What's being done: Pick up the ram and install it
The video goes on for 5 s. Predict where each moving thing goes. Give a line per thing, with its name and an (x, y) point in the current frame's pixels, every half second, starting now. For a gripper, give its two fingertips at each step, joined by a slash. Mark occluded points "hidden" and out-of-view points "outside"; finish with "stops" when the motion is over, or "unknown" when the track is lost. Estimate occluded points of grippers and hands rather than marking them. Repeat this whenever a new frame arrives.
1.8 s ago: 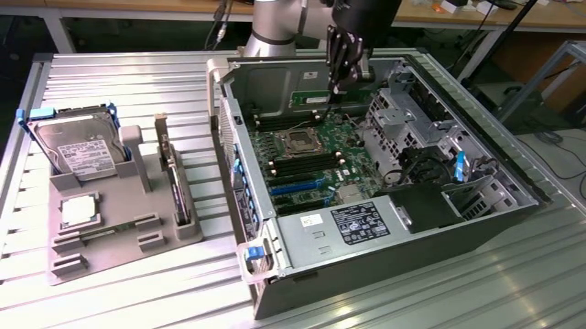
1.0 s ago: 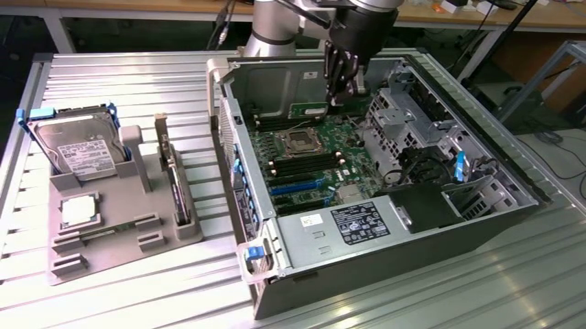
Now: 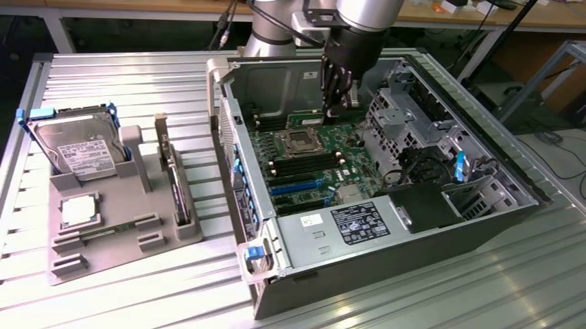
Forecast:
green RAM stick: (325, 118) (323, 124) (321, 129) (319, 135) (316, 142) (313, 149) (310, 155) (310, 157) stops
gripper: (325, 120)/(326, 122) (322, 125)/(323, 127) (320, 131)/(321, 133) (317, 137)/(318, 139) (312, 144)/(313, 147) (310, 153)/(311, 154) (308, 156)/(309, 158) (310, 156)/(310, 158) (311, 158)/(311, 160) stops

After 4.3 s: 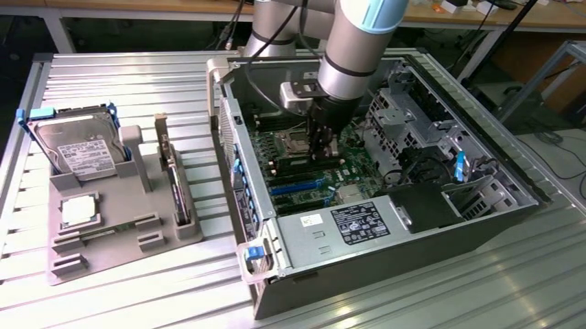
gripper: (311, 160)/(311, 162) (310, 162)/(311, 164) (313, 162)/(314, 164) (313, 162)/(314, 164) (314, 163)/(314, 165) (313, 164)/(314, 166) (313, 164)/(314, 167) (313, 159)/(316, 166) (329, 151)/(329, 151) (341, 149)/(341, 149) (341, 149)/(341, 149)

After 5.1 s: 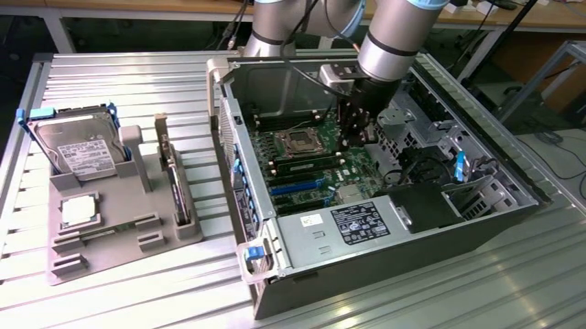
gripper: (341, 149)/(341, 149) (348, 150)/(348, 150) (347, 152)/(348, 152) (339, 151)/(339, 151) (339, 155)/(339, 155) (332, 150)/(332, 151) (315, 153)/(316, 153) (302, 155)/(302, 155) (285, 157)/(285, 157) (286, 158)/(286, 158) (285, 162)/(285, 162)

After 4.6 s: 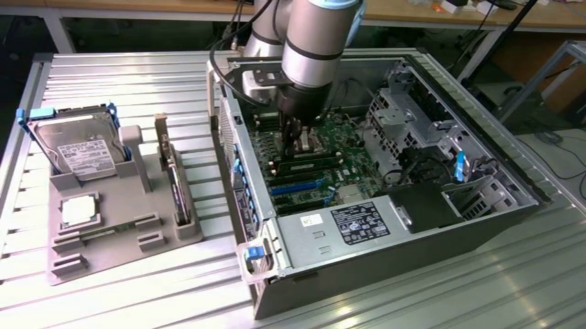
gripper: (286, 158)/(286, 158) (284, 163)/(285, 163) (284, 165)/(284, 165) (286, 160)/(286, 160) (302, 157)/(302, 157) (316, 155)/(317, 155) (329, 151)/(329, 151) (334, 142)/(334, 143) (342, 127)/(342, 127) (345, 120)/(346, 120) (346, 119)/(346, 119)

